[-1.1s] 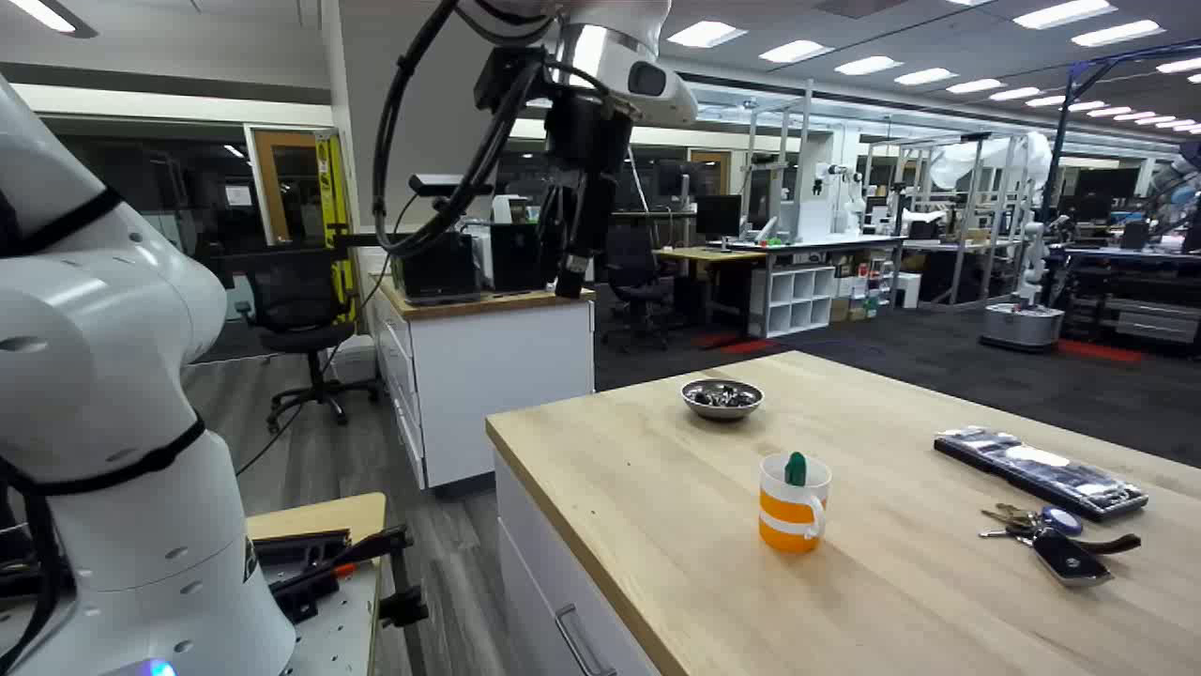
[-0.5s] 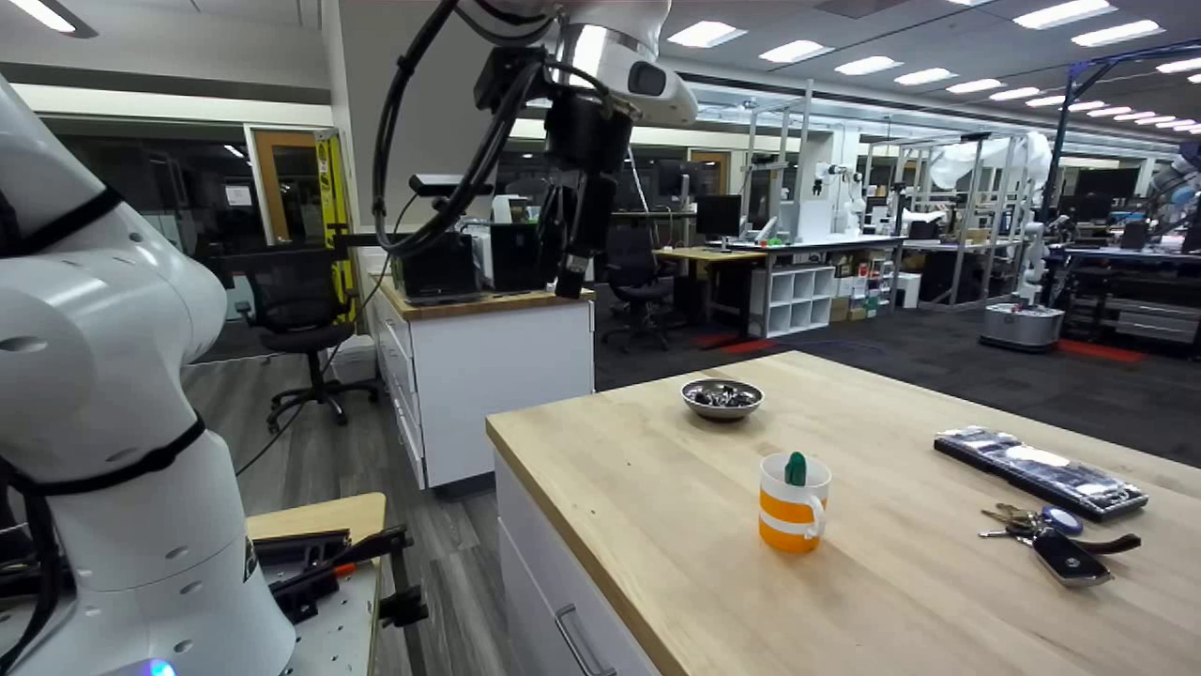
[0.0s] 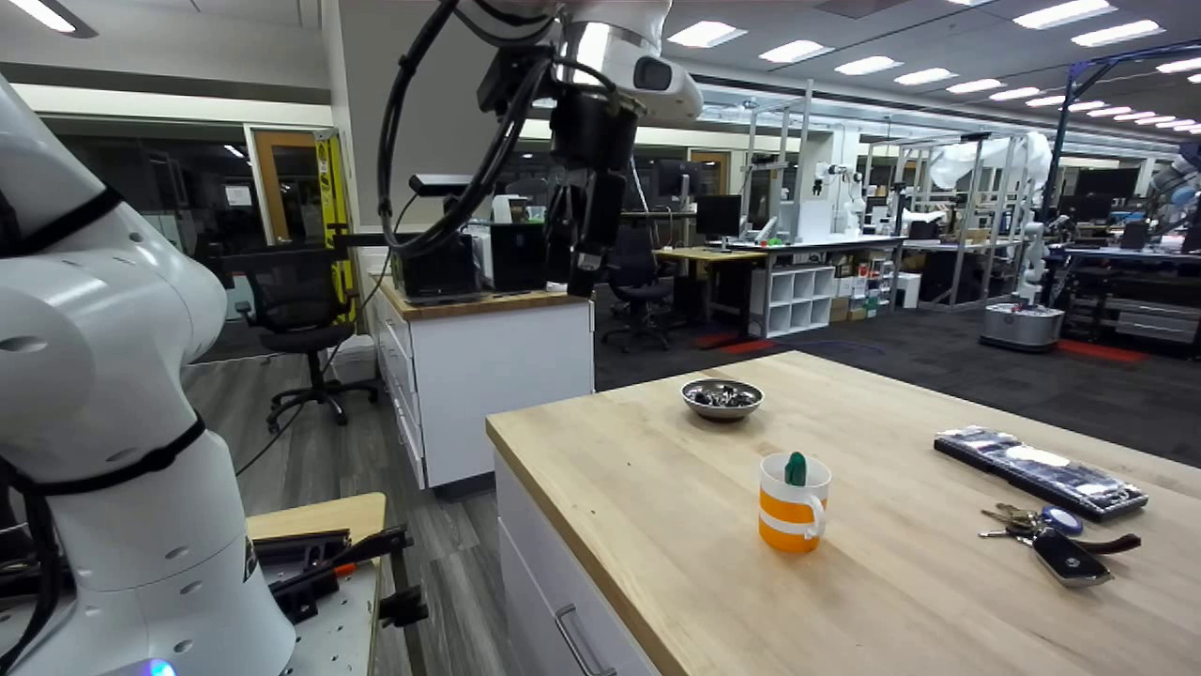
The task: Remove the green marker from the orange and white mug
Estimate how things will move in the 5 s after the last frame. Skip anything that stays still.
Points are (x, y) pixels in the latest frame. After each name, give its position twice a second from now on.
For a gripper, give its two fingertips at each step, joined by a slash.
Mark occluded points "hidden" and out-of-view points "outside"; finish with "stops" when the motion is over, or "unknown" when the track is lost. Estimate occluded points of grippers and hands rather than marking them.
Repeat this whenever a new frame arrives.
black robot gripper: (557, 280)/(580, 295) (599, 290)/(644, 300) (645, 315)/(701, 331) (677, 336)/(738, 357) (688, 348)/(754, 370) (696, 361)/(770, 385) (717, 388)/(802, 413) (730, 413)/(824, 438) (735, 425)/(830, 451) (739, 444)/(840, 470) (746, 457)/(847, 481)

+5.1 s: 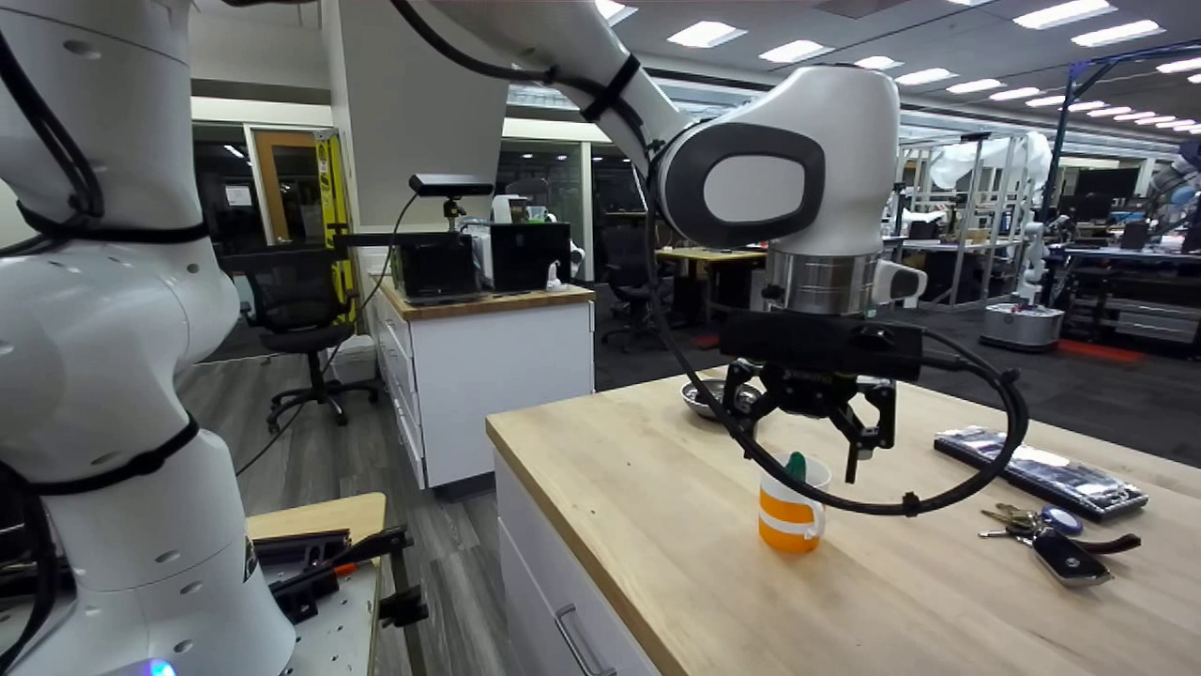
green marker: (792, 496) (793, 496) (804, 495) (808, 493) (820, 481) (828, 449) (816, 416) (793, 389) (761, 392) (737, 411) (721, 433)
black robot gripper: (747, 458)/(848, 483) (768, 477)/(837, 495) (794, 482)/(820, 490) (798, 478)/(824, 486) (811, 471)/(840, 479) (817, 445)/(847, 451) (803, 406)/(831, 410) (777, 370)/(798, 375) (743, 372)/(757, 378) (718, 393)/(732, 399) (700, 416)/(715, 421)

